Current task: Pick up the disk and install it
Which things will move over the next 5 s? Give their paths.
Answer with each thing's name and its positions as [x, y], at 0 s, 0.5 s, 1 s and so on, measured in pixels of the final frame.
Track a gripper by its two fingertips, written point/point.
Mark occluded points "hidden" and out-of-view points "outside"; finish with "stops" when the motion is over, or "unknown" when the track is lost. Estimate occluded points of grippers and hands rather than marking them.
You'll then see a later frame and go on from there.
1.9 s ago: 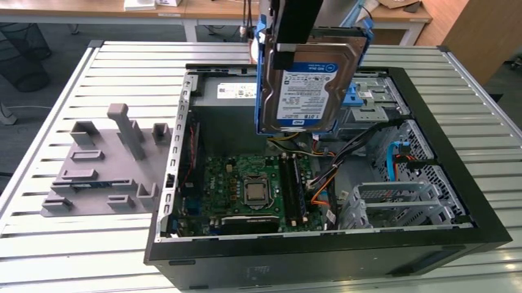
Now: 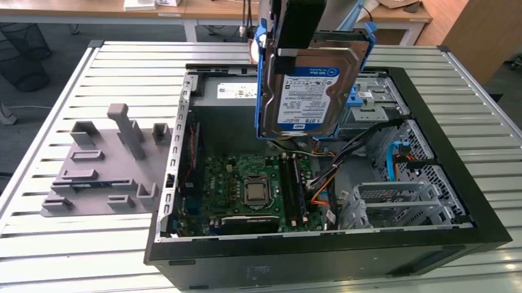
hard disk in blue caddy: [309, 85] [312, 86] [316, 86] [319, 87] [324, 92] [328, 98] [334, 100] [344, 101] [351, 105] [353, 110] [358, 115]
gripper: [279, 57]/[281, 72] [279, 59]/[282, 74] [282, 59]/[284, 74] [291, 59]/[294, 74] [294, 63]/[297, 78] [295, 70]/[299, 86] [300, 72]/[304, 88] [318, 72]/[323, 89] [321, 78]/[326, 95] [323, 84]/[328, 102] [323, 87]/[328, 106]

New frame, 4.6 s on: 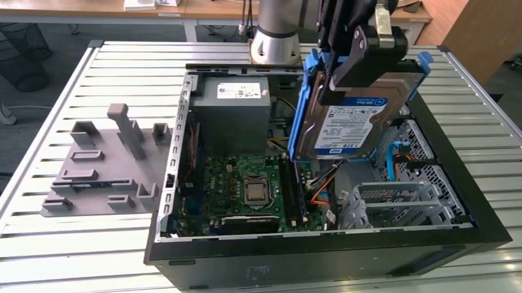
hard disk in blue caddy: [354, 111] [359, 116] [363, 122] [368, 127] [373, 132] [378, 136] [384, 140] [395, 142] [406, 143] [408, 144] [412, 145]
gripper: [323, 83]/[327, 101] [324, 89]/[329, 108] [327, 97]/[332, 116] [336, 100]/[342, 120] [339, 106]/[345, 126] [342, 111]/[348, 132] [353, 114]/[360, 135] [367, 116]/[375, 137] [380, 118]/[389, 139] [383, 120]/[392, 140] [386, 121]/[395, 142]

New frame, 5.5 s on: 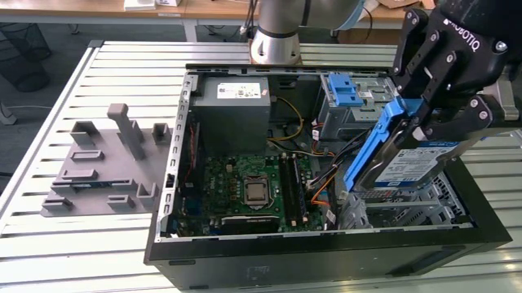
hard disk in blue caddy: [420, 146] [427, 148] [431, 150] [433, 152] [434, 154] [434, 157] [432, 161] [431, 162] [427, 166] [416, 176] [406, 186]
gripper: [394, 123]/[404, 143] [403, 124]/[412, 145] [408, 127]/[418, 147] [412, 129]/[422, 149] [413, 131]/[423, 151] [412, 133]/[422, 153] [411, 137]/[420, 157] [410, 139]/[419, 159] [409, 139]/[419, 159] [409, 139]/[419, 159] [405, 140]/[417, 165]

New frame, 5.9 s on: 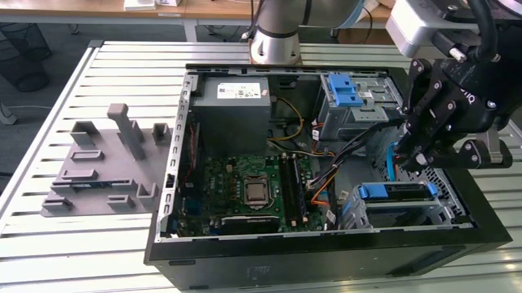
gripper: [402, 150]/[410, 168] [406, 158]/[406, 160] [406, 159]/[406, 159] [404, 162]/[404, 162] [400, 166]/[400, 166] [396, 171]/[397, 171] [396, 172]/[396, 172] [393, 175]/[393, 176] stops

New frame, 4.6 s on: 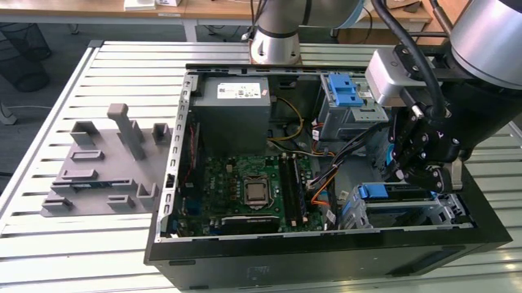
gripper: [391, 178]/[391, 178] [392, 177]/[392, 178] [399, 175]/[399, 175] [407, 172]/[407, 173] [413, 170]/[413, 171] [417, 169]/[417, 169] stops

